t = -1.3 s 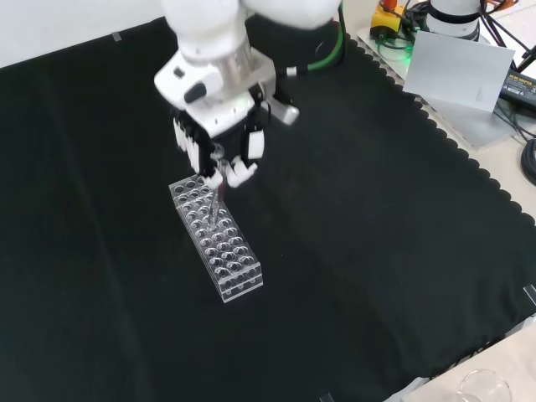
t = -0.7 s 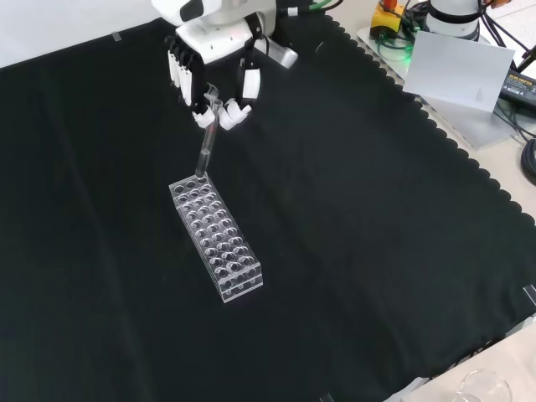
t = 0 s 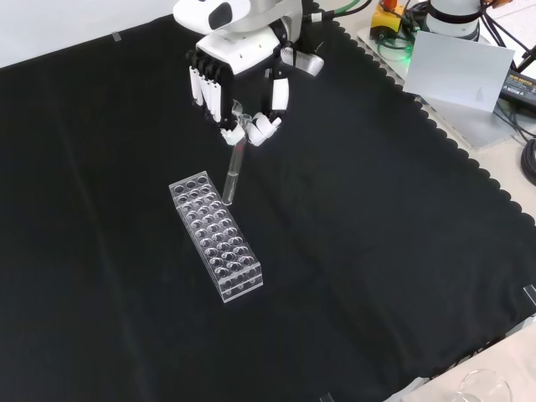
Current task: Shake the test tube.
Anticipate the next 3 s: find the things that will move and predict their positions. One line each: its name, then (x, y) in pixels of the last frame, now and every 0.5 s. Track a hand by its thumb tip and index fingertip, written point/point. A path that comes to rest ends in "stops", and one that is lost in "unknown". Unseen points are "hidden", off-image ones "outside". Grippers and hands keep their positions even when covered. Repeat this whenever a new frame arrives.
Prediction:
clear glass test tube: (236, 160) (208, 128) (190, 99) (205, 122) (234, 161) (228, 155) (199, 128)
white five-fingered robot hand: (252, 136)/(237, 138) (223, 107)/(210, 109) (204, 82)/(191, 83) (218, 102)/(205, 103) (248, 139)/(234, 143) (242, 136)/(228, 140) (213, 113)/(199, 115)

